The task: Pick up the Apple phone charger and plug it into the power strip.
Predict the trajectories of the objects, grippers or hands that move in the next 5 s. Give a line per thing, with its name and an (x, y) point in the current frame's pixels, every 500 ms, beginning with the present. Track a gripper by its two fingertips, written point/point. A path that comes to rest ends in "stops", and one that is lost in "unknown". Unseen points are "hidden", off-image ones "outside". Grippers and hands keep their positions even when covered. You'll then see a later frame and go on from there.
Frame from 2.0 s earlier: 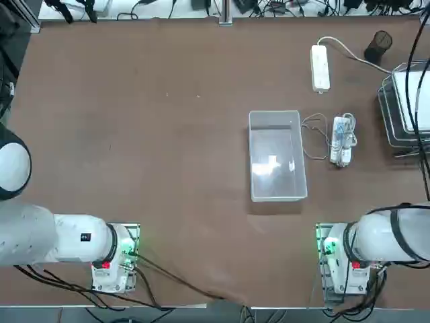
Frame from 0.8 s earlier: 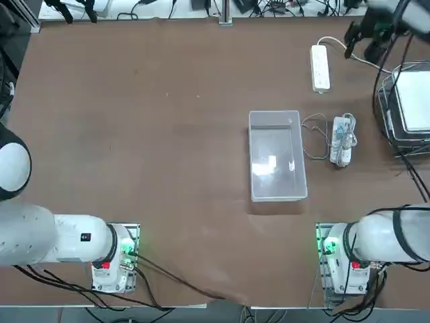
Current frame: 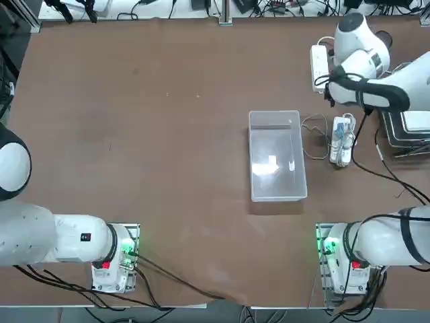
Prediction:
small blue-white phone charger: (340, 131) (340, 131) (340, 131) (340, 131) (340, 131) (342, 131) (342, 130) (344, 122) (338, 100) (330, 77) (323, 69)
right gripper: (332, 106)/(357, 110) (329, 121)/(353, 124) (329, 129)/(353, 130) (331, 130)/(350, 131) (333, 131)/(347, 132) (336, 131)/(347, 132) (337, 130)/(348, 130) (338, 122)/(350, 122) (333, 99)/(344, 100) (325, 76)/(336, 78) (318, 67)/(329, 70)

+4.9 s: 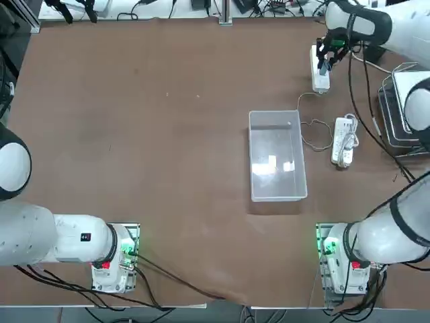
small blue-white phone charger: (324, 69) (321, 69) (320, 73) (322, 75) (324, 77) stops
right gripper: (319, 67)/(330, 70) (316, 68)/(327, 70) (315, 71)/(326, 73) (318, 74)/(329, 76) (319, 76)/(330, 78) (318, 77)/(329, 78) stops

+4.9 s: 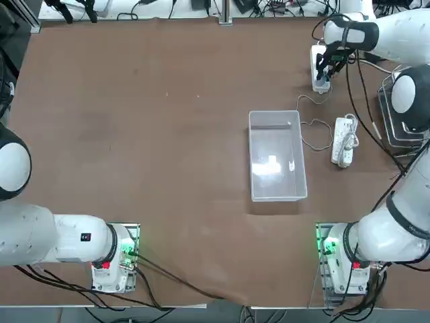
right gripper: (317, 79)/(329, 80) (317, 80)/(329, 81) (317, 80)/(329, 81) (317, 80)/(329, 81) (318, 75)/(331, 77) (321, 66)/(336, 68) (323, 56)/(341, 59) (325, 51)/(343, 55) outside outside outside

